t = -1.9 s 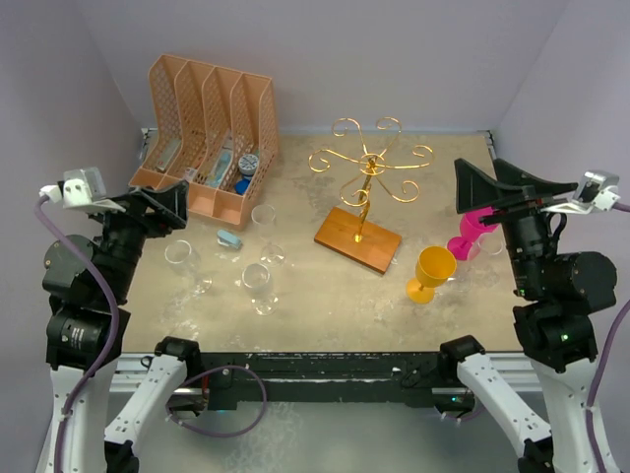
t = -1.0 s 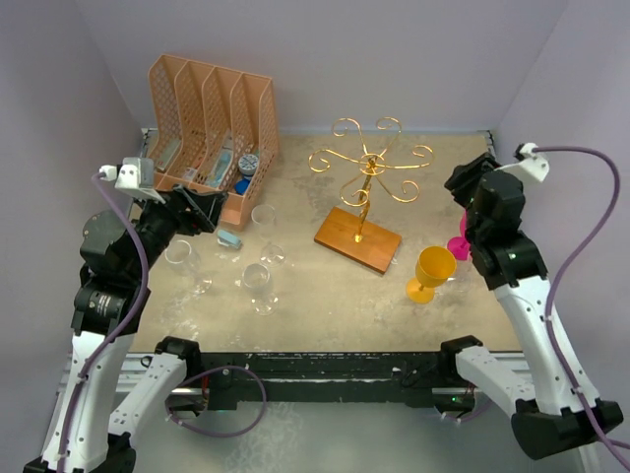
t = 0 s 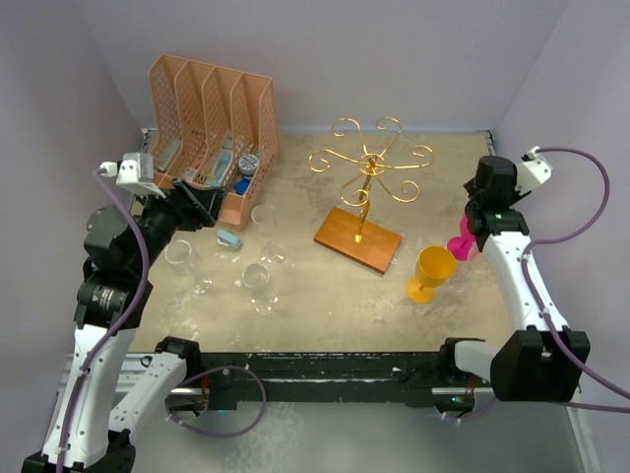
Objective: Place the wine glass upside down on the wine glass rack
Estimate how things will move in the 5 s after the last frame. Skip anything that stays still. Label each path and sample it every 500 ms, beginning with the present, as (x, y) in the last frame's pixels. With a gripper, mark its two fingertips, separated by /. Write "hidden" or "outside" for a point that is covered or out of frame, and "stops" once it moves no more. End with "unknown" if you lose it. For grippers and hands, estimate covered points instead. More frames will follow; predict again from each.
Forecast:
pink wine glass: (474, 227) (476, 224) (486, 204) (506, 171) (487, 157) (464, 145) (447, 138) (438, 144) (430, 147) (405, 145) (344, 134)
robot's left gripper: (199, 188)/(225, 187) (196, 187)/(220, 185) (195, 184)/(219, 182) (223, 168)/(238, 171) (278, 165)/(279, 166) (334, 153)/(335, 150) (389, 164)/(397, 161) (390, 128)/(392, 121) (395, 119)/(396, 115) (395, 118)/(396, 117) (324, 96)/(325, 95)
robot's right gripper: (483, 182)/(495, 195) (469, 199)/(477, 208) (481, 201)/(481, 201) (524, 151)/(524, 151) (527, 133)/(527, 133) (489, 138)/(489, 138) (471, 147)/(471, 147) (462, 160)/(462, 160) (446, 176)/(446, 176) (440, 180)/(440, 179) (428, 193)/(447, 168)

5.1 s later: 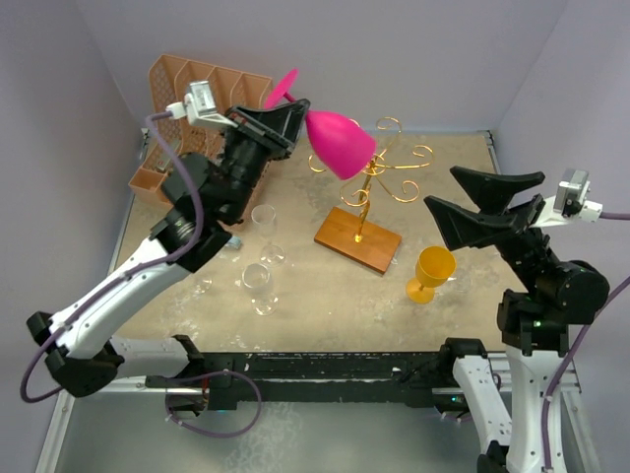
pink wine glass: (328, 131) (284, 186) (291, 204) (293, 200) (293, 200) (295, 198) (298, 196) (305, 193) (325, 183) (332, 173) (326, 165)
robot's left gripper: (303, 100)/(304, 100) (278, 165)/(280, 165) (293, 184)/(295, 185) (293, 179)/(294, 180) (297, 183)/(299, 184) (294, 182)/(298, 184) (277, 187)/(295, 195) (263, 192)/(280, 199) (257, 195)/(274, 199) (253, 197)/(271, 200) (253, 198)/(270, 201)
robot's right gripper: (430, 192)/(452, 166) (419, 150)/(434, 136) (346, 132)/(354, 126) (310, 151)/(319, 149) (300, 173)/(303, 173) (302, 174)/(302, 174) (304, 175)/(304, 175) (312, 171)/(312, 171) (331, 158)/(331, 158) (340, 147)/(340, 147) (322, 142)/(322, 142)

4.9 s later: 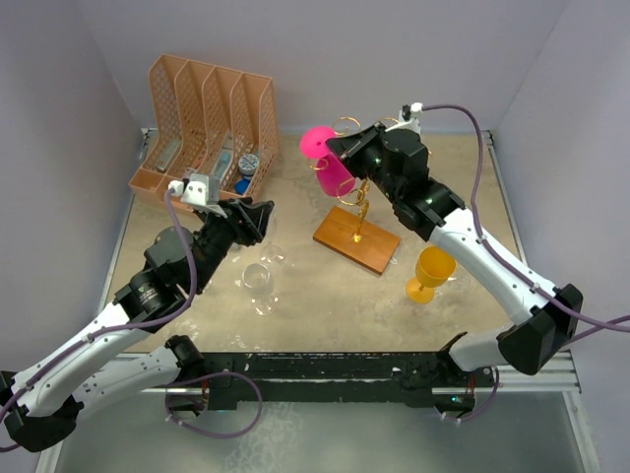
pink wine glass: (330, 165) (318, 167) (325, 176) (322, 185) (321, 183) stops
yellow wine glass: (431, 273) (431, 273) (431, 273) (431, 273) (431, 273) (431, 273) (431, 273) (425, 271) (424, 271) (422, 269) (416, 252)
robot's left gripper: (252, 197)/(270, 201) (252, 198)/(270, 201) (253, 198)/(270, 201) (253, 199)/(271, 202) (250, 199)/(268, 202) (248, 197)/(268, 199) (247, 196)/(267, 199) (242, 195)/(262, 197) (239, 194)/(259, 197) (237, 193)/(257, 195) (241, 185)/(261, 188)
robot's right gripper: (330, 142)/(330, 142) (317, 145)/(317, 145) (324, 152)/(324, 153) (331, 151)/(336, 155) (353, 140)/(366, 149) (434, 169)/(446, 182) (421, 231)/(430, 241) (413, 240)/(422, 251) (415, 241)/(421, 248) (414, 250)/(417, 254) (419, 239)/(419, 239)

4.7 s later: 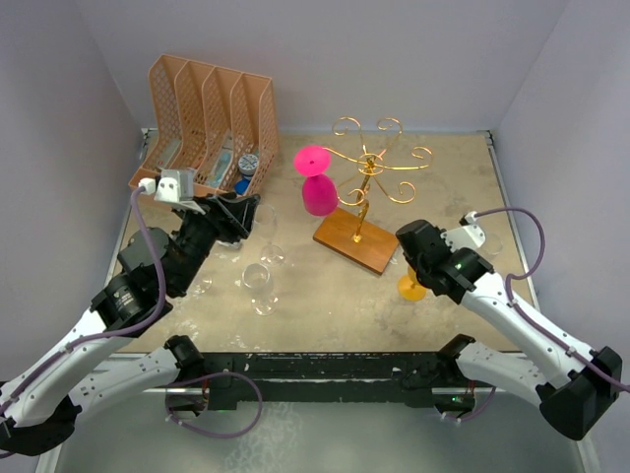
yellow wine glass: (421, 269) (413, 244) (404, 223) (380, 223) (360, 207) (357, 154) (346, 146) (336, 145) (330, 149) (320, 158) (310, 199)
robot's left gripper: (237, 192)/(257, 194) (245, 183)/(264, 186) (257, 181)/(275, 184) (252, 186)/(268, 188) (254, 187)/(270, 190) (264, 168)/(276, 172) (303, 150)/(307, 145) (297, 131)/(296, 123) (299, 123)/(299, 123) (286, 123)/(286, 123) (296, 163)/(297, 163)
robot's right gripper: (416, 251)/(416, 251) (422, 230)/(422, 230) (416, 213)/(416, 213) (393, 223)/(393, 223) (381, 220)/(381, 220) (392, 170)/(392, 170) (377, 150)/(377, 150) (366, 159)/(366, 159) (355, 175)/(355, 175) (356, 183)/(359, 172) (380, 176)/(389, 168)

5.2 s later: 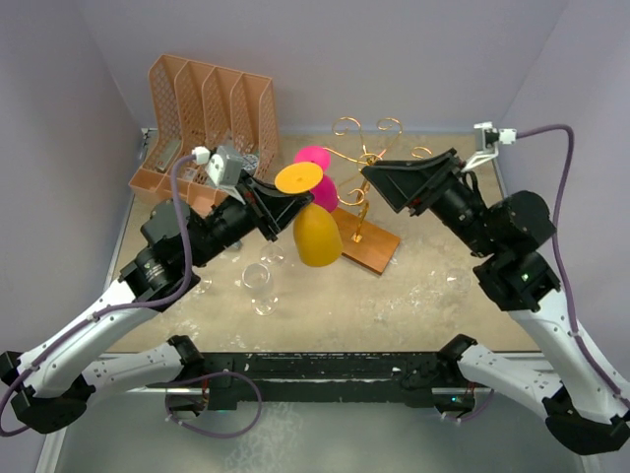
yellow wine glass: (312, 218) (314, 232) (324, 235) (331, 231) (352, 225) (370, 209) (365, 198) (351, 199) (351, 205) (358, 211) (363, 219)
robot's left gripper: (310, 192)/(311, 193) (321, 214)/(322, 216) (333, 222)/(334, 224) (331, 215)/(337, 230) (297, 213)/(310, 224) (281, 211)/(295, 218) (270, 210)/(286, 215) (257, 204)/(274, 206) (256, 204)/(274, 206) stops
robot's right gripper: (364, 166)/(374, 161) (341, 191)/(348, 190) (344, 203)/(348, 204) (340, 206)/(340, 206) (365, 203)/(365, 203) (388, 183)/(388, 183) (375, 169)/(375, 169) (353, 172)/(353, 172) (353, 177)/(353, 177) (363, 184)/(363, 184) (372, 179)/(377, 185)

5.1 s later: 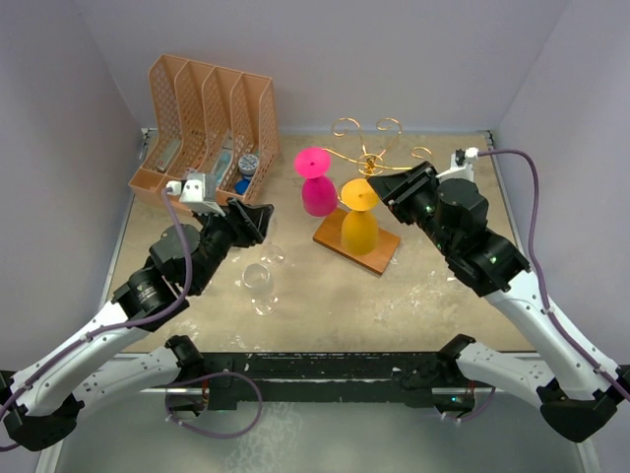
clear champagne flute: (267, 233) (267, 233) (267, 233) (267, 233) (261, 220) (235, 191) (204, 163) (192, 148) (193, 146) (194, 147) (214, 140)
robot's left gripper: (251, 204)/(270, 205) (252, 210)/(276, 210) (267, 205)/(282, 205) (273, 213)/(280, 213) (270, 214)/(272, 214) (227, 180)/(229, 180) (184, 165)/(185, 164) (160, 160)/(161, 160) (166, 161)/(167, 161) (164, 163)/(165, 164) (171, 177)/(187, 180)
robot's right gripper: (372, 178)/(378, 186) (388, 165)/(403, 179) (411, 148)/(426, 158) (396, 146)/(411, 155) (382, 144)/(396, 150) (345, 140)/(355, 143) (291, 141)/(299, 145) (242, 113)/(249, 126) (223, 114)/(227, 124) (231, 108)/(232, 111) (254, 100)/(254, 100)

